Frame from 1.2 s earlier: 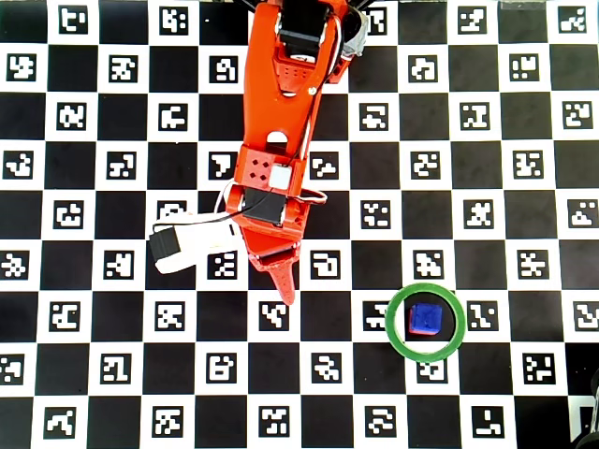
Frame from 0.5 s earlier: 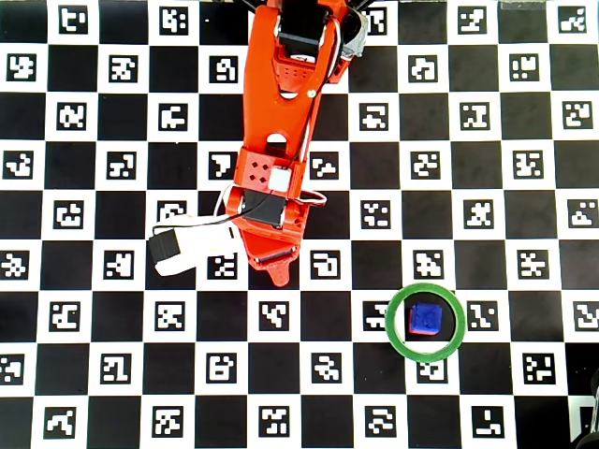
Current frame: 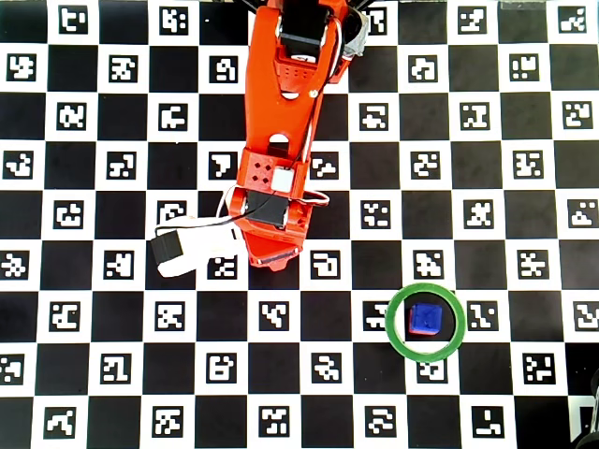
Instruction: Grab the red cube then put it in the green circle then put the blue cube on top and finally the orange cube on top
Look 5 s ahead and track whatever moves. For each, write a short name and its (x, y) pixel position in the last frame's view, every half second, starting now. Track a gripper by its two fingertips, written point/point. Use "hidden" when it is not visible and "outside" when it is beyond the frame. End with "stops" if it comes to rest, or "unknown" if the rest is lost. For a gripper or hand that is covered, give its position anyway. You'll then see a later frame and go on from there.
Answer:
red robot gripper: (278, 262)/(272, 230) (278, 255)/(273, 229) (310, 259)/(306, 232) (349, 265)/(348, 237) (389, 272)/(389, 241) (408, 294)/(410, 262) (421, 319)/(426, 287) (430, 332)/(435, 299) stops

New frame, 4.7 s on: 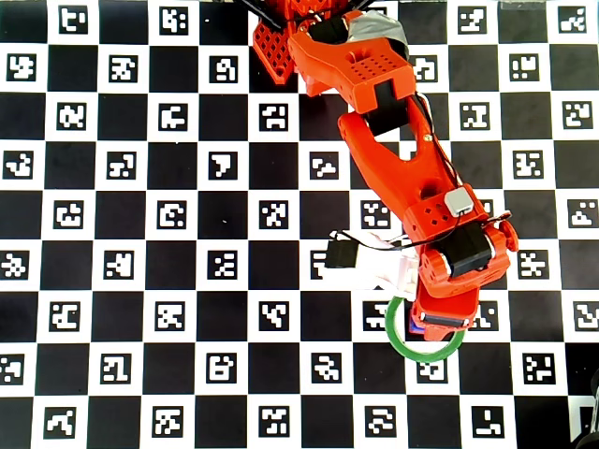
red robot gripper: (430, 335)/(434, 302) (429, 337)/(433, 302) (431, 348)/(434, 302) (430, 350)/(432, 298) (420, 338)/(418, 276) (410, 326)/(404, 254) (347, 223)/(343, 212) (328, 202)/(321, 196) (324, 182)/(317, 181) (323, 174)/(316, 173) (322, 171)/(314, 170)

